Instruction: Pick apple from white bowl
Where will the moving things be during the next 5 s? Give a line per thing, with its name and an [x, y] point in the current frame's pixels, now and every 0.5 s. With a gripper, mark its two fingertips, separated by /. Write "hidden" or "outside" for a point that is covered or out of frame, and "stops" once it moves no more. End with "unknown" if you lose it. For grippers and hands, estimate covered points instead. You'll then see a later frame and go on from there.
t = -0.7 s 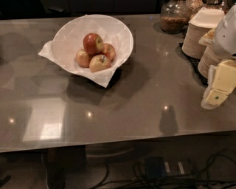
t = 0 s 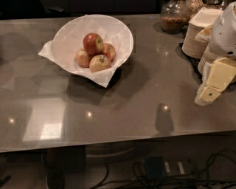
robot gripper with yellow fingers: [198, 102]/[195, 38] [170, 88]/[174, 28] [144, 74]/[155, 19] [124, 63]/[138, 14] [110, 60]/[125, 16] [97, 57]/[112, 17] [90, 58]/[104, 21] [86, 60]/[99, 25] [83, 60]/[95, 30] [83, 57]/[91, 35] [83, 54]/[91, 36]

